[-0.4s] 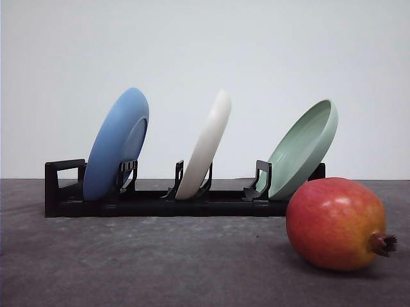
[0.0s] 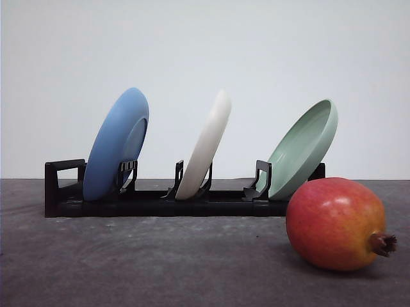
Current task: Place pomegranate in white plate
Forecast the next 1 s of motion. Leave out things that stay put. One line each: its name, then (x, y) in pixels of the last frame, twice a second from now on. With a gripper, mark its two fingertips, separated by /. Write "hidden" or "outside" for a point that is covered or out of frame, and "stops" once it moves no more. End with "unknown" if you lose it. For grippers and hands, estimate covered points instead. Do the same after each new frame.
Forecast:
robot's right gripper: outside outside (406, 84)/(407, 84)

